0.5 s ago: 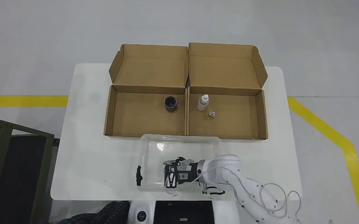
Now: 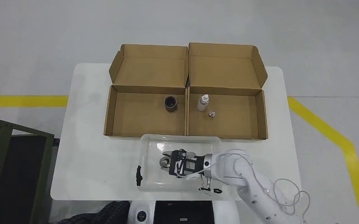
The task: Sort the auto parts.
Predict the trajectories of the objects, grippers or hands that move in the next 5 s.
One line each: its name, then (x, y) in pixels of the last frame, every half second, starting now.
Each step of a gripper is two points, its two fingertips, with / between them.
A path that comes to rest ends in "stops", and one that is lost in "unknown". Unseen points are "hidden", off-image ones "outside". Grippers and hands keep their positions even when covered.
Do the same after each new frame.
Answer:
silver metal bushing: (165, 162) (169, 151) (173, 140) (175, 130) (176, 123) (172, 116) hidden hidden hidden hidden hidden
robot's right gripper: (162, 167)/(163, 157) (161, 163)/(164, 152) (165, 146)/(168, 137) (167, 138)/(170, 130) (167, 130)/(171, 122) (164, 119)/(170, 112) (162, 121)/(167, 113) (163, 122)/(167, 115) (164, 122)/(169, 116) (164, 126)/(171, 115) (159, 125)/(167, 113)

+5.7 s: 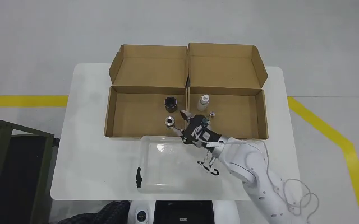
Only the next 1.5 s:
robot's right gripper: (170, 129)/(181, 113) (208, 125)/(226, 110) (233, 133)/(262, 116) (243, 139)/(276, 124)

